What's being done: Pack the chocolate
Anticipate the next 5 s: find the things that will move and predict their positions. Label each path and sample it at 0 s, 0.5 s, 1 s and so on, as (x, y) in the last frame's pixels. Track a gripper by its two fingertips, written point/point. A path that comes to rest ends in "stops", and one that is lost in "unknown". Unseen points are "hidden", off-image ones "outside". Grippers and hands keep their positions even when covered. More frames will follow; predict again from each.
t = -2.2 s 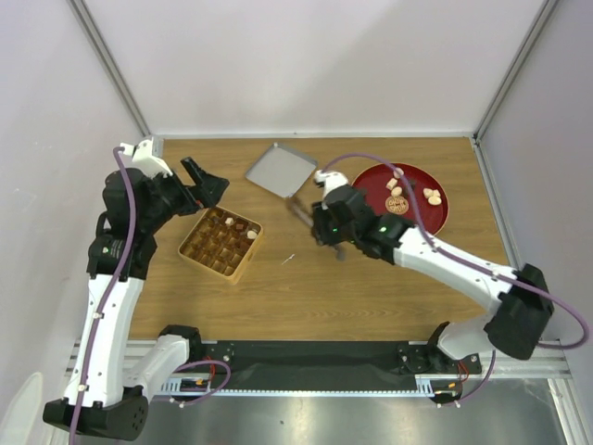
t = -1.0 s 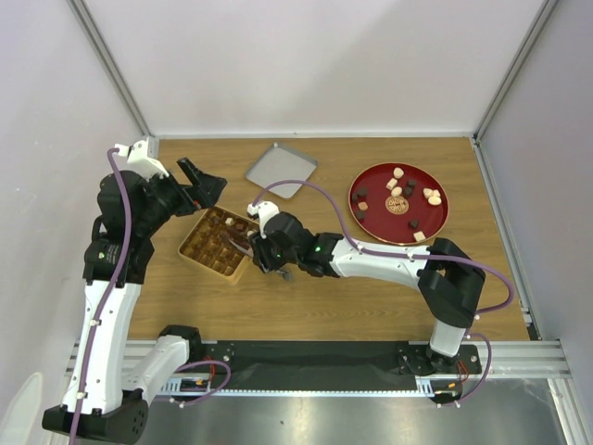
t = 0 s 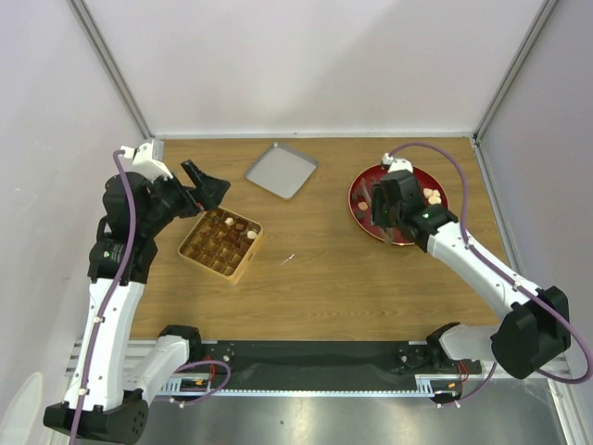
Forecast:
metal tongs: (376, 211) (385, 213) (377, 214) (375, 213) (378, 211) (332, 208) (258, 239) (246, 245) (247, 249) (261, 240) (351, 201)
dark square chocolate: (361, 193) (361, 193) (362, 193) (363, 192) (367, 189) (311, 180) (227, 217) (214, 225) (215, 232) stops
robot's left gripper: (200, 189)/(228, 182) (202, 190)/(229, 183) (203, 190)/(230, 183) (202, 188)/(229, 181) (201, 188)/(228, 181) (190, 183)/(219, 174) stops
robot's right gripper: (372, 214)/(384, 213) (378, 217)/(390, 217) (372, 217)/(385, 216) (370, 218)/(382, 217) (373, 214)/(383, 214) (324, 216)/(333, 213) (256, 246)/(263, 241) (243, 253)/(250, 248) (245, 257)/(254, 250) (250, 251)/(260, 243) (356, 200)/(369, 198)

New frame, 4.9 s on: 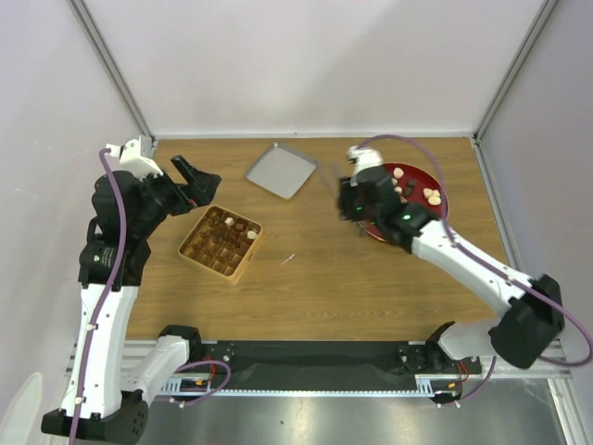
metal tongs: (345, 200) (391, 204) (408, 209) (407, 209) (406, 212) (402, 209) (356, 216) (257, 232) (234, 242) (234, 245) (250, 231)
dark square chocolate: (408, 191) hidden hidden hidden hidden hidden (342, 185) (228, 203) (205, 220) (206, 224) (207, 225)
robot's right gripper: (338, 204)/(350, 202) (406, 212)/(419, 214) (404, 214)/(417, 216) (402, 211)/(414, 214) (402, 211)/(412, 213) (406, 209)/(415, 211) (349, 222)/(358, 221) (251, 237)/(258, 233) (234, 251)/(242, 245) (232, 254)/(242, 247) (238, 240)/(249, 232)

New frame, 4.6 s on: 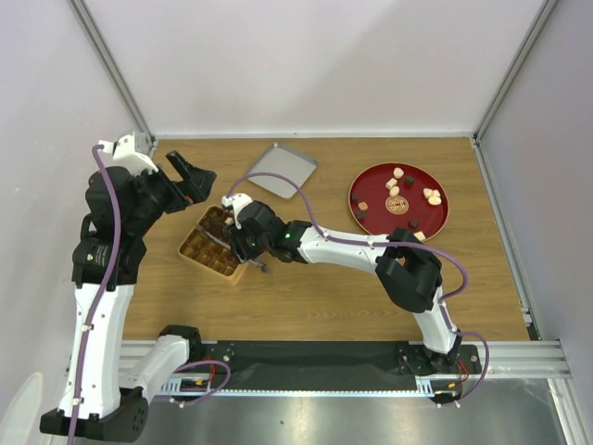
metal tongs: (233, 246) (256, 225) (348, 210) (375, 213) (371, 214) (368, 216) (368, 219) (369, 217) (315, 231) (258, 247) (230, 254)
dark round chocolate: (355, 197) (355, 197) hidden (355, 197) (355, 197) (357, 197) (358, 196) (359, 196) (297, 211) (231, 227) (199, 235)
robot's right gripper: (233, 253)/(243, 246) (250, 231)/(262, 224) (364, 218)/(378, 217) (370, 217)/(382, 216) (366, 216)/(378, 215) (365, 218)/(376, 217) (364, 223)/(375, 222) (365, 221)/(373, 220) (342, 204)/(350, 202) (249, 248)/(255, 244) (223, 256)/(229, 252)

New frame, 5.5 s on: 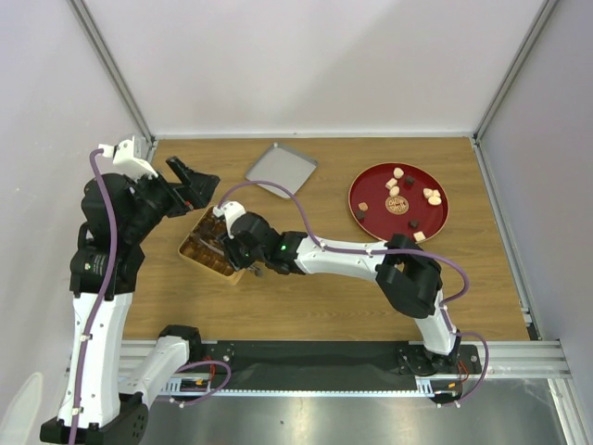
metal tongs: (227, 253) (239, 241) (363, 200) (392, 204) (397, 207) (396, 209) (396, 206) (374, 218) (275, 239) (238, 256) (239, 261)
white oval chocolate: (394, 191) (394, 191) hidden hidden hidden hidden hidden (363, 195) (247, 215) (210, 235) (212, 245)
robot's left gripper: (187, 184)/(217, 177) (189, 187)/(218, 179) (193, 188)/(222, 182) (198, 189)/(225, 183) (199, 190)/(227, 183) (200, 189)/(227, 182) (200, 189)/(227, 182) (199, 186)/(227, 179) (189, 176)/(218, 167) stops
robot's right gripper: (226, 259)/(235, 252) (238, 246)/(247, 238) (361, 202)/(373, 201) (394, 213)/(406, 214) (392, 211)/(405, 213) (393, 209)/(404, 210) (393, 211)/(402, 212) (377, 217)/(386, 218) (269, 245)/(277, 242) (238, 261)/(246, 256) (237, 267)/(248, 260)

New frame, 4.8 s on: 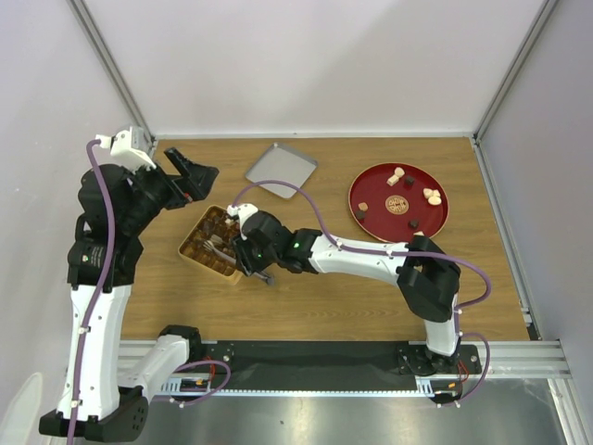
metal tongs: (238, 261) (254, 247) (303, 216) (389, 206) (390, 206) (389, 205) (394, 204) (347, 225) (288, 255) (260, 270) (258, 268)
white rectangular chocolate: (393, 180) (393, 180) (393, 180) hidden hidden hidden (392, 175) (328, 194) (255, 227) (225, 245) (223, 250)
robot's left gripper: (186, 177)/(216, 168) (187, 177)/(216, 169) (188, 179)/(218, 171) (198, 191)/(226, 182) (198, 190)/(226, 181) (197, 190)/(226, 181) (195, 188)/(224, 178) (196, 184)/(225, 174) (187, 177)/(217, 167) stops
robot's right gripper: (238, 267)/(247, 261) (238, 262)/(249, 255) (308, 212)/(320, 208) (386, 211)/(398, 212) (387, 211)/(399, 213) (386, 205)/(397, 207) (389, 208)/(397, 209) (351, 224)/(359, 223) (280, 269)/(287, 265) (258, 278)/(264, 273) (254, 276)/(264, 270)

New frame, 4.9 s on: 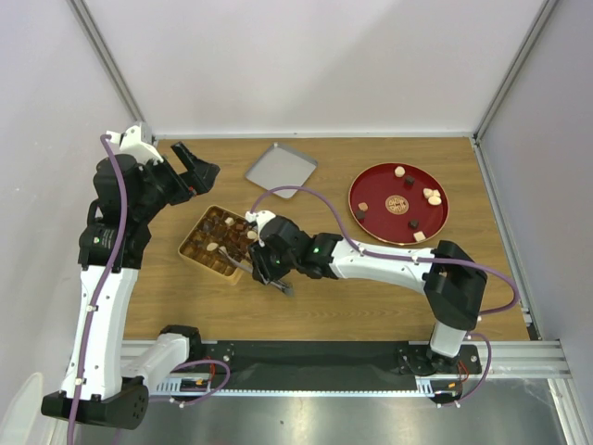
metal tongs: (257, 271) (271, 245) (332, 212) (363, 201) (373, 203) (377, 219) (375, 222) (376, 224) (378, 227) (379, 225) (383, 210)
dark square chocolate: (360, 215) (360, 215) hidden (360, 215) (360, 215) (361, 215) (363, 214) (364, 214) (366, 213) (367, 211) (373, 192)
robot's left gripper: (187, 177)/(216, 166) (187, 180)/(217, 169) (187, 210)/(215, 196) (203, 209)/(226, 192) (209, 206)/(233, 188) (213, 206)/(237, 187) (217, 205)/(240, 186) (219, 203)/(241, 183) (221, 202)/(243, 181) (224, 201)/(245, 181) (223, 196)/(245, 176)
robot's right gripper: (254, 277)/(263, 271) (264, 255)/(273, 249) (334, 207)/(344, 205) (356, 204)/(366, 204) (368, 202)/(378, 203) (373, 222)/(382, 223) (370, 224)/(379, 225) (374, 226)/(384, 227) (374, 227)/(386, 228) (376, 228)/(388, 229) (381, 225)/(388, 226)

